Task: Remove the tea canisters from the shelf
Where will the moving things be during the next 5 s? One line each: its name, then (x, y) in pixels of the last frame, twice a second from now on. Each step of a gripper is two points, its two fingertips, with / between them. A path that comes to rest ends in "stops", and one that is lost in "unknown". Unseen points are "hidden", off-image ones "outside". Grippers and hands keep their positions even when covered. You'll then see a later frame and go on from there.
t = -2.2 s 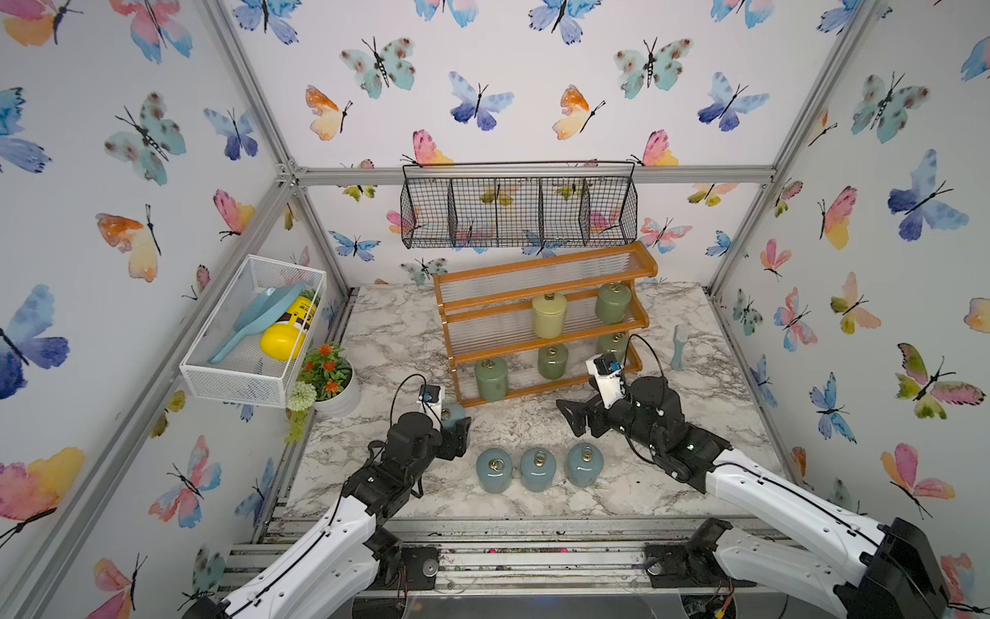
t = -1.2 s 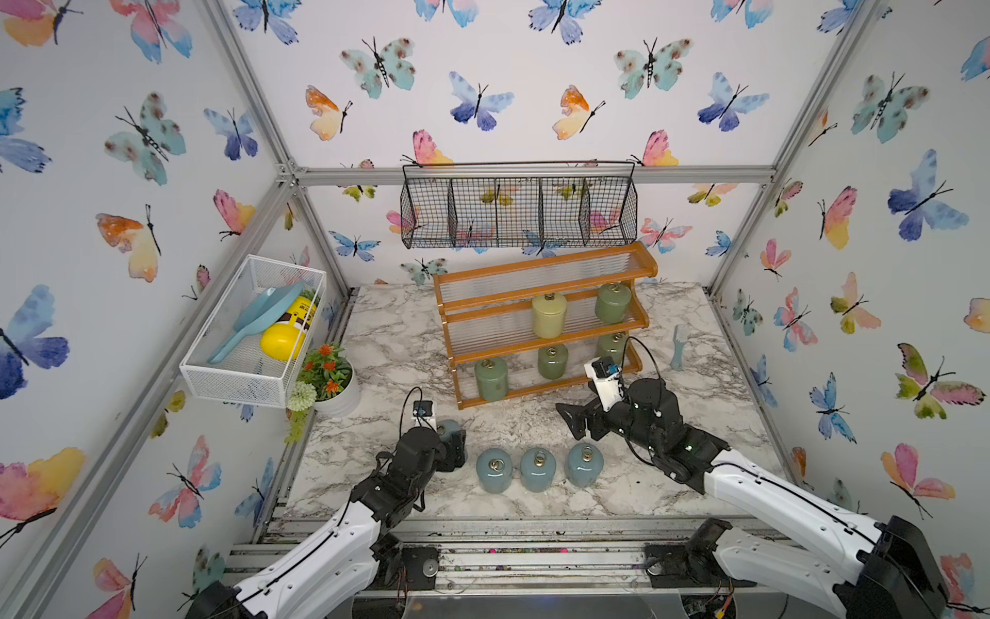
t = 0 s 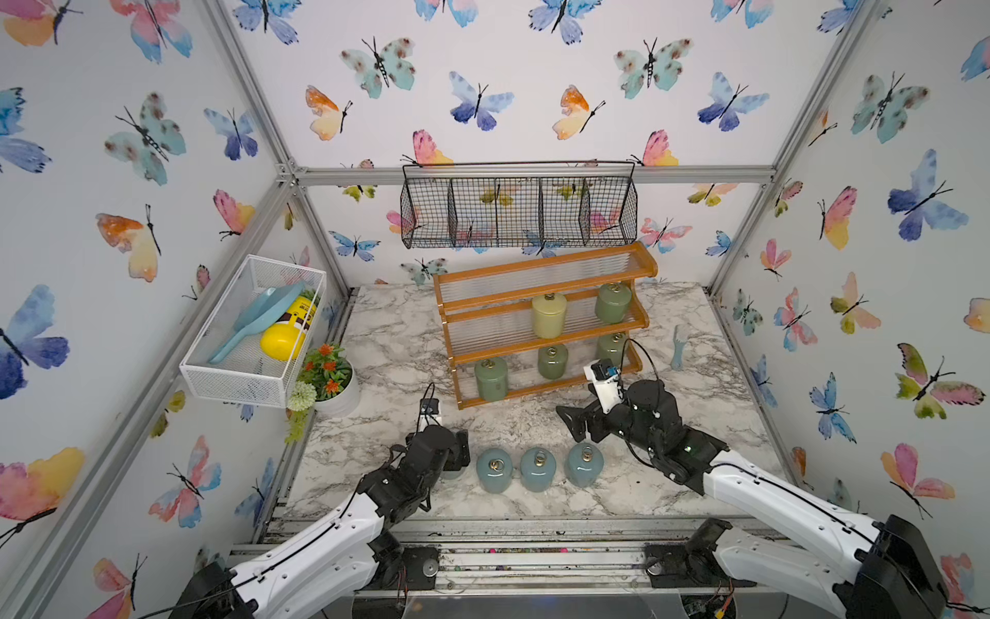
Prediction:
robot's left gripper: (432, 433)/(466, 433) (431, 437)/(464, 433) (430, 443)/(461, 438) (433, 446)/(465, 441) (433, 449)/(466, 444) (427, 425)/(467, 421) (436, 390)/(480, 398) stops
robot's right gripper: (557, 408)/(588, 387) (558, 411)/(588, 390) (558, 411)/(588, 390) (557, 412)/(588, 390) (558, 411)/(589, 390) (561, 391)/(593, 370) (552, 350)/(584, 329) (546, 326)/(578, 306) (537, 318)/(567, 297) (529, 312)/(557, 292) (529, 307)/(554, 289)

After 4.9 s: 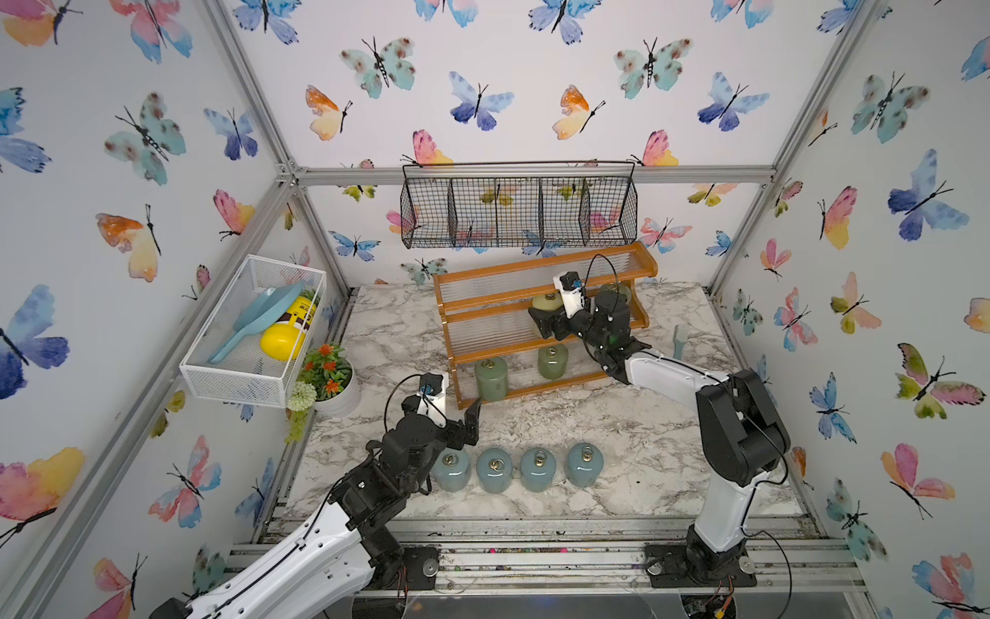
yellow tea canister: (548, 313) (552, 317) (579, 347) (616, 416) (623, 429) (628, 443) (628, 445) (626, 450) stops
robot's right gripper: (529, 306)/(555, 288) (534, 313)/(557, 295) (558, 345)/(584, 326) (595, 407)/(624, 395) (605, 414)/(635, 409) (612, 423)/(642, 424) (610, 424)/(642, 425) (608, 426)/(642, 427) (606, 427)/(640, 429) (608, 429)/(642, 436) (614, 433)/(648, 446)

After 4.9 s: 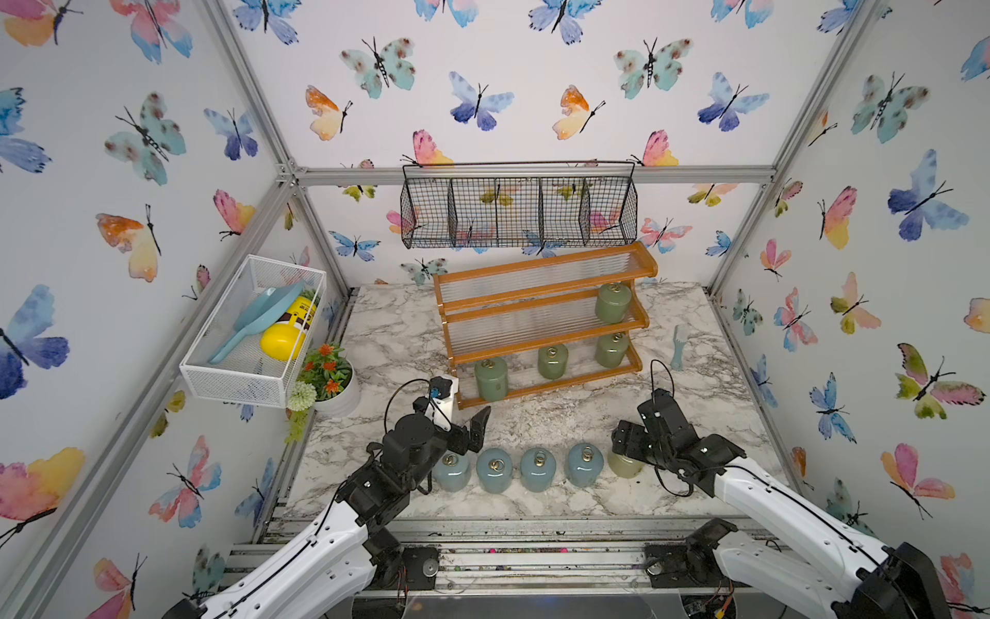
green tea canister: (613, 303) (613, 303) (613, 303) (613, 303) (613, 303) (613, 303) (613, 303) (612, 303) (611, 302) (615, 307) (625, 320)
robot's left gripper: (449, 394)/(489, 409) (450, 395)/(489, 410) (464, 390)/(502, 408) (501, 368)/(536, 388) (511, 363)/(545, 384) (496, 371)/(532, 392) (484, 381)/(521, 401) (479, 383)/(516, 402) (475, 384)/(512, 402) stops
robot's right gripper: (614, 433)/(647, 444) (621, 442)/(655, 456) (623, 396)/(662, 411) (632, 358)/(674, 366) (623, 338)/(661, 337) (605, 317)/(637, 307) (598, 304)/(628, 292) (594, 294)/(623, 283) (594, 290)/(620, 280) (596, 293)/(620, 283) (607, 311)/(632, 301)

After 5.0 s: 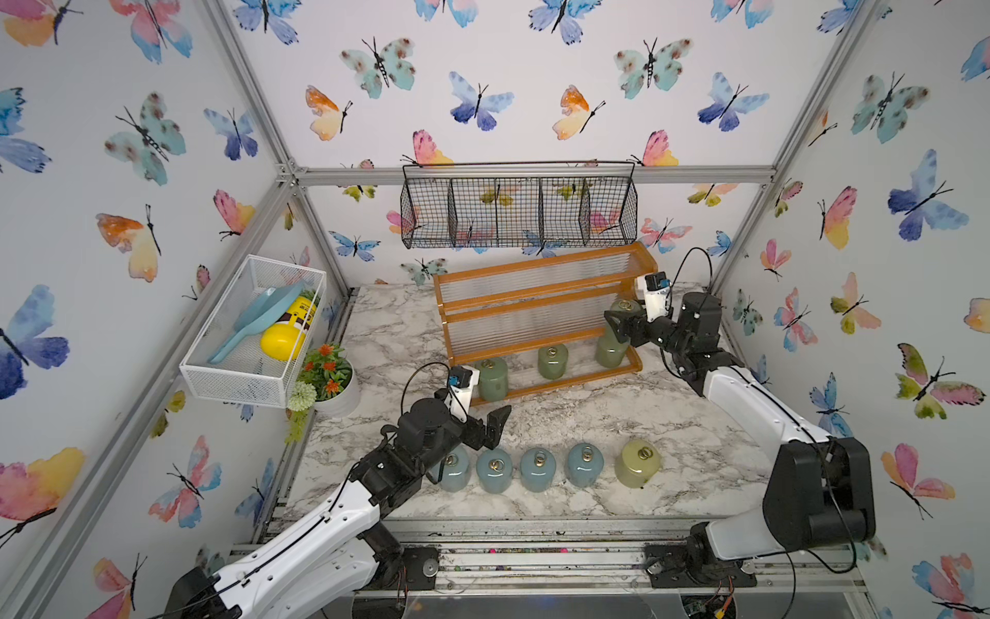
green tea canister: (625, 320) (605, 369) (584, 397) (580, 412) (579, 413) (579, 415) stops
robot's right gripper: (607, 311)/(632, 301) (584, 364)/(606, 353) (563, 390)/(584, 378) (562, 402)/(582, 392) (560, 402)/(580, 392) (559, 402)/(581, 391) (560, 400)/(584, 388) (562, 402)/(586, 390) (568, 411)/(592, 402) (568, 411)/(589, 405) (564, 413)/(584, 406)

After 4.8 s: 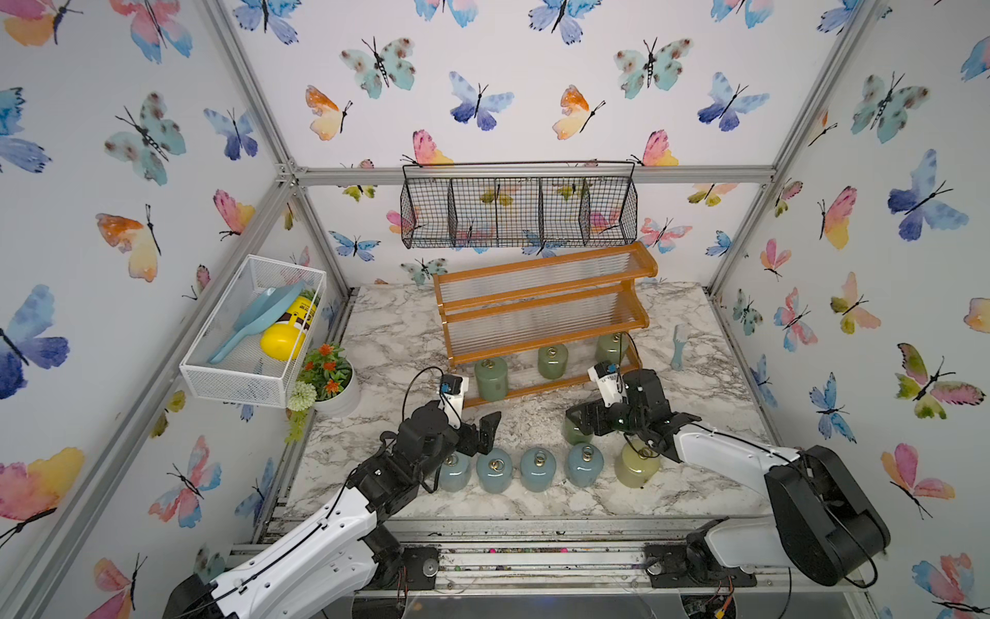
large green tea canister: (492, 378) (492, 378) (492, 378) (492, 378) hidden hidden hidden hidden hidden (534, 419) (534, 419)
robot's left gripper: (461, 403)/(500, 415) (464, 408)/(502, 417) (470, 393)/(509, 399) (474, 388)/(513, 389) (475, 381)/(513, 381) (474, 378)/(512, 377) (479, 376)/(510, 378) (487, 388)/(517, 396) (518, 402)/(544, 418) (523, 413)/(547, 432) (523, 412)/(547, 431)
robot's right gripper: (565, 412)/(585, 405) (564, 410)/(586, 403) (567, 392)/(592, 384) (569, 391)/(596, 382) (570, 391)/(597, 382) (571, 395)/(598, 386) stops

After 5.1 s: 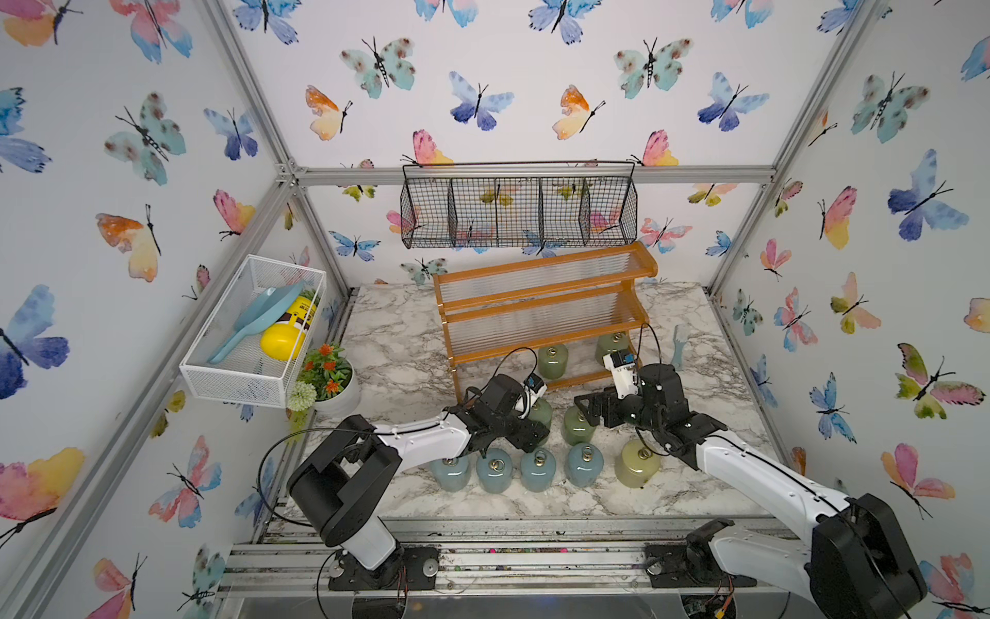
green tea canister: (611, 350) (611, 350) (611, 350) (611, 350) (611, 350) (611, 350) (611, 350) (612, 351) (616, 360) (621, 378) (625, 399)
robot's left gripper: (523, 412)/(548, 432) (526, 402)/(553, 426) (524, 385)/(554, 410) (497, 383)/(533, 406) (477, 391)/(515, 410) stops
robot's right gripper: (575, 398)/(604, 390) (575, 399)/(604, 391) (591, 380)/(624, 373) (606, 353)/(638, 347) (600, 346)/(631, 340) (597, 340)/(627, 334) (597, 340)/(627, 334) (598, 339)/(623, 334) (603, 348)/(629, 342) (608, 363)/(634, 358) (611, 389)/(637, 386)

